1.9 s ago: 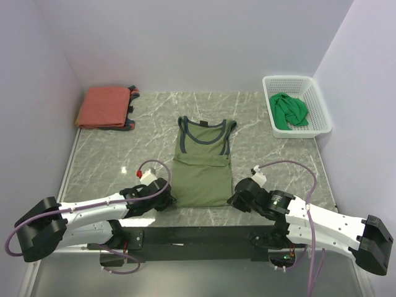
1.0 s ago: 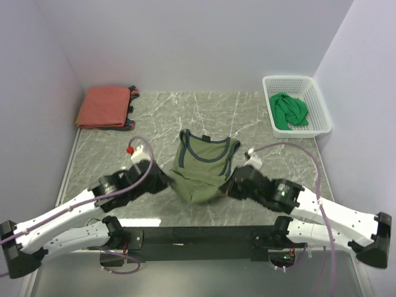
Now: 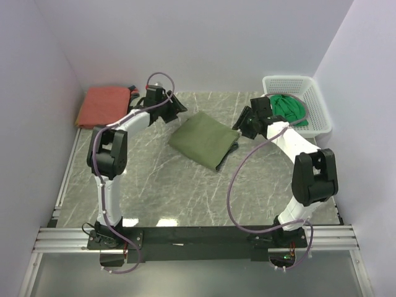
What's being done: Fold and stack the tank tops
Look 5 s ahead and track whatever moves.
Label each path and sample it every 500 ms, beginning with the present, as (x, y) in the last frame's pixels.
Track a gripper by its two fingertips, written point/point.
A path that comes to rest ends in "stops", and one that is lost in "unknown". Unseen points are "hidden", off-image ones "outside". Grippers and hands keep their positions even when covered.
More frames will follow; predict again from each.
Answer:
olive tank top with navy trim: (204, 140) (204, 140) (205, 140) (209, 139) (210, 139) (210, 139) (201, 135) (171, 120) (145, 106) (131, 100) (126, 99)
robot's left gripper: (178, 117)/(187, 109) (160, 134)/(172, 127) (165, 132)/(178, 124) (173, 145)/(185, 136) (180, 138)/(193, 131) (187, 138)/(198, 133) (189, 135)/(189, 135) (149, 114)/(149, 114) (129, 95)/(129, 95) (115, 85)/(115, 85) (104, 87)/(104, 87)
robot's right gripper: (233, 129)/(241, 134) (213, 148)/(218, 150) (224, 160)/(224, 160) (235, 143)/(236, 144) (211, 142)/(219, 143) (209, 140)/(217, 142) (209, 137)/(217, 139) (208, 135)/(216, 136) (200, 128)/(207, 130) (192, 126)/(199, 127) (188, 127)/(195, 128)

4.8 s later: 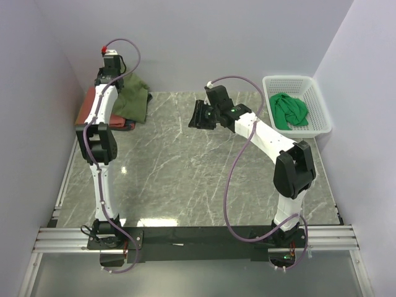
olive tank top with navy trim: (129, 98) (120, 100) (114, 101) stops
bright green tank top: (288, 110) (288, 110) (288, 110) (288, 110) (288, 110) (287, 110) (286, 101) (262, 86) (225, 109) (206, 153) (206, 153)
robot's left gripper: (111, 86)/(111, 86) (95, 89)/(95, 89) (87, 95)/(105, 85) (153, 96)/(172, 88) (175, 130)/(194, 128) (176, 134)/(195, 132) (176, 134)/(194, 133) (172, 134)/(190, 132) (158, 133)/(176, 127) (164, 163)/(175, 157) (179, 173)/(193, 167)
robot's right gripper: (189, 126)/(196, 127) (188, 128)/(195, 129) (190, 129)/(202, 130) (249, 100)/(262, 109) (288, 101)/(298, 111) (283, 115)/(284, 117) (287, 98)/(287, 98) (270, 51)/(270, 51) (236, 89)/(249, 96) (215, 151)/(225, 153) (220, 149)/(231, 150)

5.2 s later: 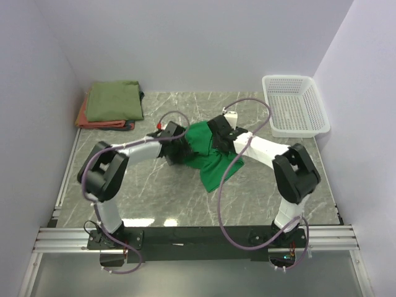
bright green tank top: (206, 153) (191, 142) (182, 137) (181, 137) (180, 137) (179, 137) (180, 140) (184, 145) (184, 145) (184, 144) (187, 137)
robot's left gripper: (179, 162)/(191, 155) (162, 127)/(162, 127) (154, 124)/(166, 116) (146, 166)/(157, 158) (150, 170)/(160, 162) (157, 168)/(158, 168) (144, 165)/(144, 165) (146, 170)/(146, 170) (146, 170)/(146, 170) (147, 170)/(147, 170) (138, 109)/(138, 109)
robot's right gripper: (219, 144)/(229, 146) (230, 155)/(230, 155) (217, 142)/(220, 142) (181, 138)/(189, 137) (188, 142)/(188, 142) (190, 139)/(190, 139) (231, 163)/(232, 163) (230, 171)/(236, 173) (222, 168)/(227, 169) (226, 167)/(226, 167) (244, 113)/(244, 113)

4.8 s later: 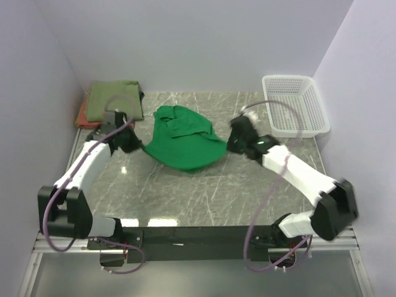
bright green tank top: (184, 140) (191, 133) (194, 116) (197, 89) (202, 124) (205, 147) (205, 147) (205, 147) (205, 147) (206, 149) (211, 151)
robot's left gripper: (144, 146)/(144, 146) (122, 69)/(122, 69) (135, 55)/(135, 55) (135, 43)/(135, 43) (154, 159)/(154, 159) (154, 180)/(159, 175) (150, 131)/(157, 126) (159, 125)/(164, 122) (149, 116)/(155, 113) (150, 115)/(155, 112) (161, 141)/(167, 136)
robot's right gripper: (230, 146)/(230, 146) (264, 89)/(264, 89) (258, 72)/(258, 72) (257, 56)/(257, 56) (247, 172)/(247, 172) (248, 182)/(253, 188) (217, 170)/(225, 173) (151, 175)/(156, 175) (151, 182)/(158, 180) (155, 184)/(158, 184) (183, 202)/(183, 202)

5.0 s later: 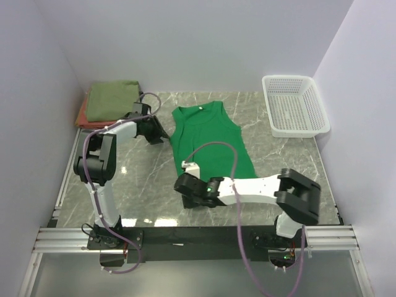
bright green tank top: (212, 152) (212, 153) (198, 157) (194, 157) (196, 157) (197, 157) (197, 157) (195, 158) (188, 160) (183, 161) (183, 161)
robot's left gripper: (163, 141)/(169, 137) (172, 143)/(174, 142) (155, 142)/(155, 142) (153, 134)/(153, 134) (175, 131)/(176, 131) (181, 133)/(182, 133) (174, 130)/(181, 127) (170, 129)/(171, 128) (166, 127)/(170, 125) (165, 104)/(176, 99) (183, 133)/(193, 129)
robot's right gripper: (185, 203)/(185, 203) (187, 204)/(187, 204) (171, 207)/(171, 207) (168, 205)/(168, 205) (188, 200)/(188, 200) (199, 203)/(199, 203) (202, 192)/(209, 193) (185, 196)/(192, 195) (152, 205)/(158, 202) (154, 177)/(165, 174) (212, 135)/(222, 137)

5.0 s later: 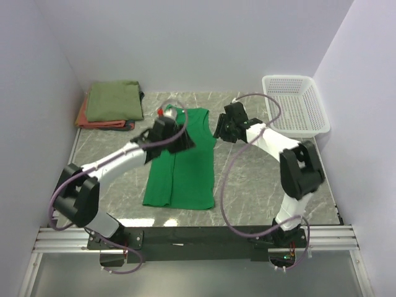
robot's left gripper: (185, 147)/(194, 144) (198, 188)/(207, 188) (211, 201)/(222, 204) (212, 204)/(212, 204) (218, 210)/(218, 210) (198, 209)/(198, 209) (183, 210)/(183, 210) (179, 211)/(179, 211) (175, 213)/(179, 212) (178, 202)/(183, 201) (191, 192)/(192, 192)
robot's right gripper: (214, 137)/(223, 139) (213, 142)/(216, 142) (216, 142)/(216, 142) (217, 143)/(217, 143) (229, 148)/(229, 148) (218, 142)/(218, 142) (196, 142)/(196, 142) (194, 143)/(194, 143) (189, 141)/(194, 142) (197, 129)/(202, 130) (220, 120)/(225, 122)

